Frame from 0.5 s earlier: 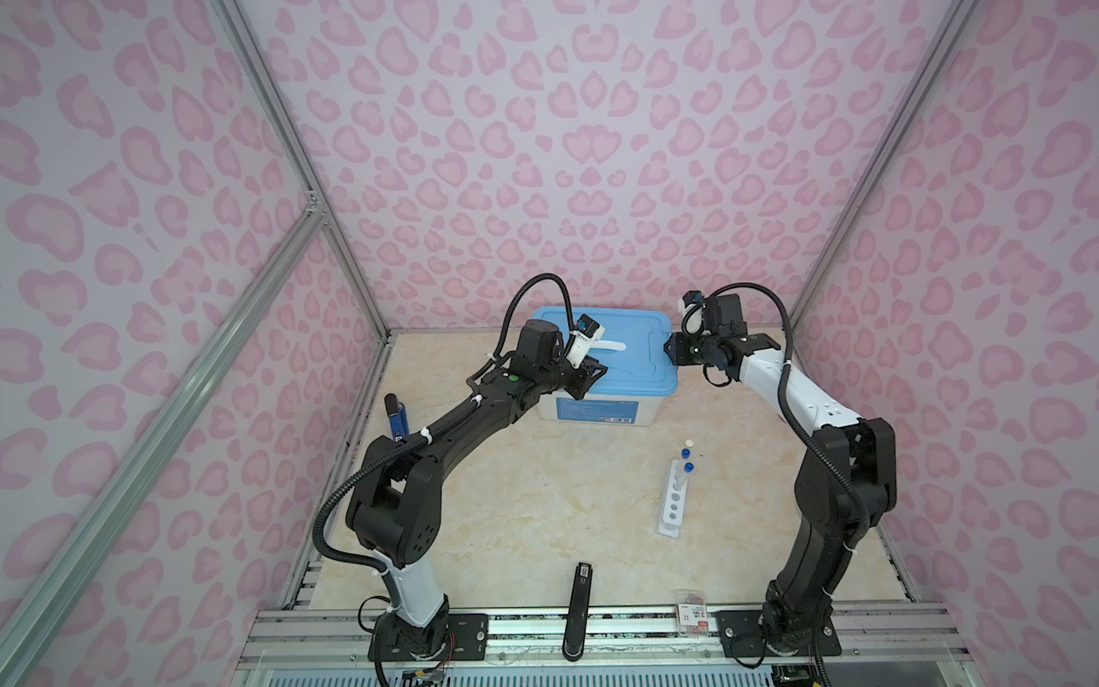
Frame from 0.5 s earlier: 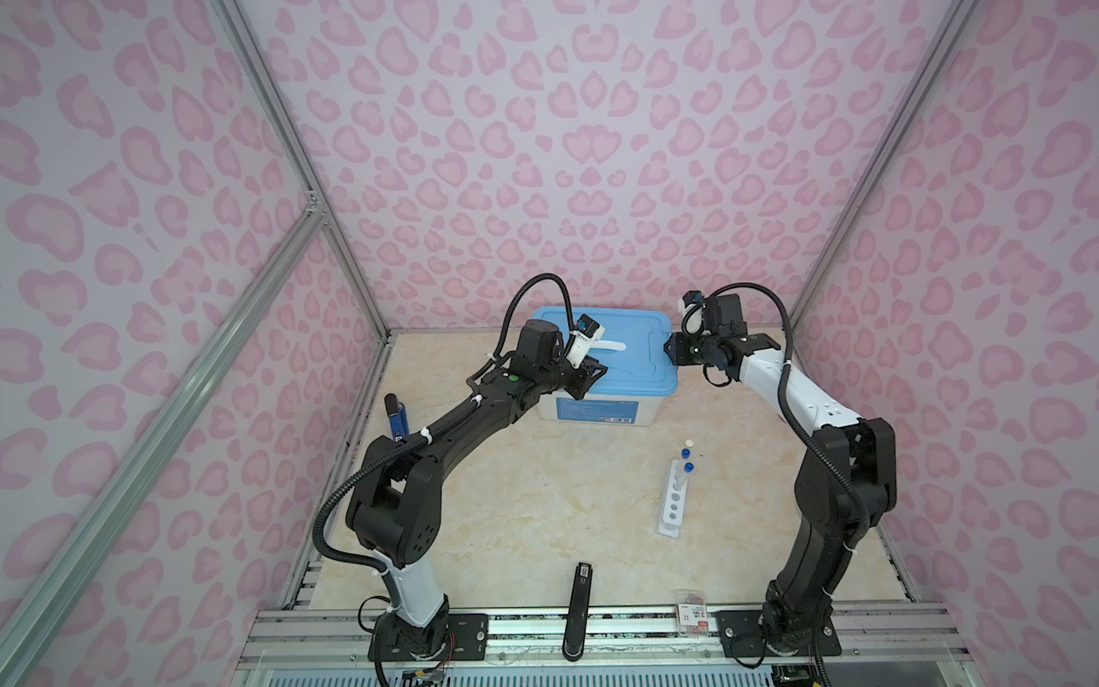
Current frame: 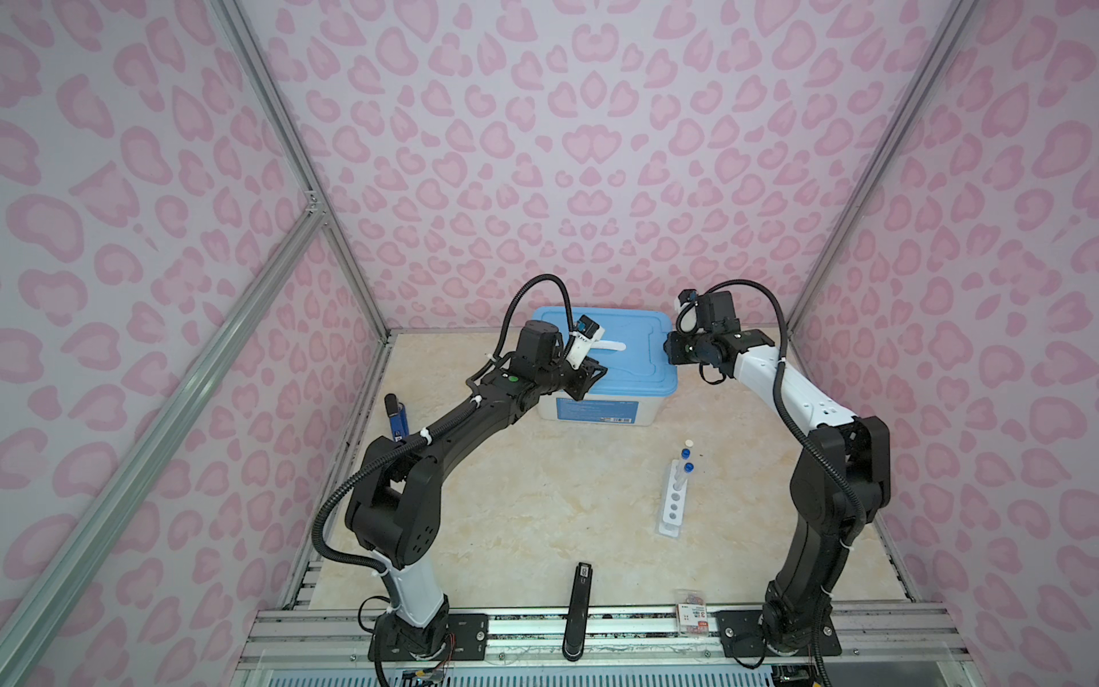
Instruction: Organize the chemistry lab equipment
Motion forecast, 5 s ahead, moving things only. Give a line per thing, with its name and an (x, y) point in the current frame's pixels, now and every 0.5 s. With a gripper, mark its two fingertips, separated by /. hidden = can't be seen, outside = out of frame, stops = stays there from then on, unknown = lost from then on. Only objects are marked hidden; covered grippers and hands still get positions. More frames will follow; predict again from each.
robot's left gripper: (599, 364)/(607, 371) (598, 362)/(606, 369) (595, 346)/(604, 353) (530, 336)/(548, 343) (490, 344)/(512, 339) (504, 354)/(524, 345) (523, 356)/(537, 348) stops
robot's right gripper: (666, 348)/(677, 347) (667, 346)/(677, 346) (673, 349)/(684, 348) (643, 347)/(655, 344) (602, 355)/(614, 351) (597, 359)/(609, 355) (594, 357)/(605, 352) stops

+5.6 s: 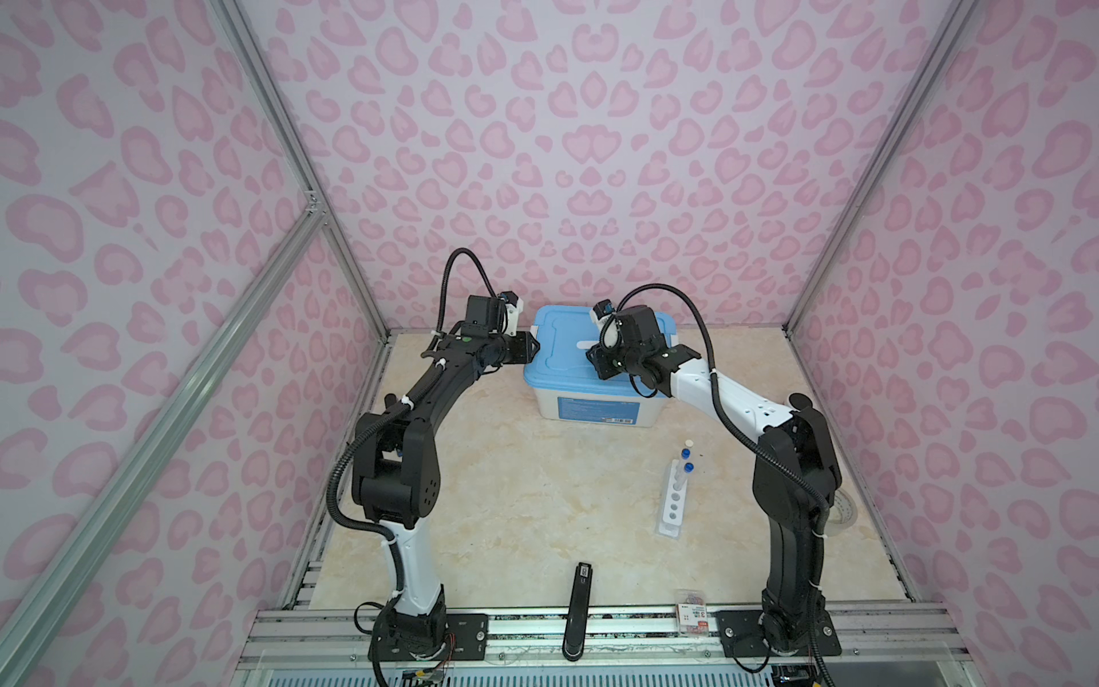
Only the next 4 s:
robot's left gripper: (528, 347)/(540, 347) (525, 332)/(547, 332) (482, 320)/(514, 323) (428, 380)/(466, 372) (412, 433)/(448, 422) (414, 430)/(451, 422) (421, 423)/(456, 418) stops
robot's right gripper: (589, 356)/(600, 352) (591, 354)/(601, 350) (612, 331)/(626, 325) (689, 368)/(724, 360) (745, 436)/(791, 445) (744, 437)/(787, 449) (734, 418)/(775, 425) stops

